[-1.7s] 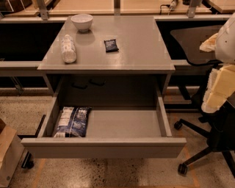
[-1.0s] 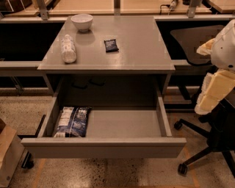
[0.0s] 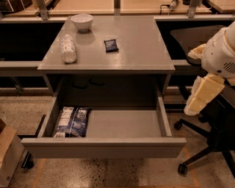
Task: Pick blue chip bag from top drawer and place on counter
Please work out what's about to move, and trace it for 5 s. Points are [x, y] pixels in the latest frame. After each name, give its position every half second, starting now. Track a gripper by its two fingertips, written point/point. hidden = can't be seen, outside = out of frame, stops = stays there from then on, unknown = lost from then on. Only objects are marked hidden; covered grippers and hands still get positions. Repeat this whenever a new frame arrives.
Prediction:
robot gripper: [188, 112]/[189, 55] [163, 115]/[166, 62] [139, 118]/[143, 72] [127, 117]/[132, 74] [115, 119]/[121, 77] [102, 120]/[109, 79] [89, 120]/[97, 81] [78, 119]/[89, 83] [73, 118]/[85, 84] [67, 119]/[80, 86] [64, 121]/[77, 89]

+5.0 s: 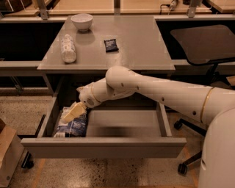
blue chip bag: [73, 123] [73, 123] [73, 123] [72, 123] [71, 122] [69, 121] [67, 116] [67, 110] [76, 99] [87, 84] [99, 70]
robot gripper: [64, 121]/[77, 89] [64, 125]/[78, 93] [64, 130]/[78, 98] [65, 131]/[78, 102] [66, 128]/[76, 105] [66, 123]/[73, 108] [65, 116]/[73, 104] [65, 109]/[74, 96] [74, 98]/[83, 84] [86, 83]/[95, 69] [98, 68]/[106, 54]

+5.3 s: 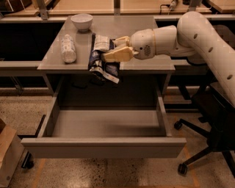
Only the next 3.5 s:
blue chip bag: [104, 58] [105, 56] [112, 40] [123, 24] [129, 16] [132, 12] [131, 13] [132, 40]
robot gripper: [103, 57]/[112, 43] [104, 54]/[113, 39] [111, 40]/[119, 24] [121, 25]/[129, 8] [127, 17]/[135, 3] [130, 13]/[138, 1] [129, 13]/[137, 1] [127, 30]/[139, 1]

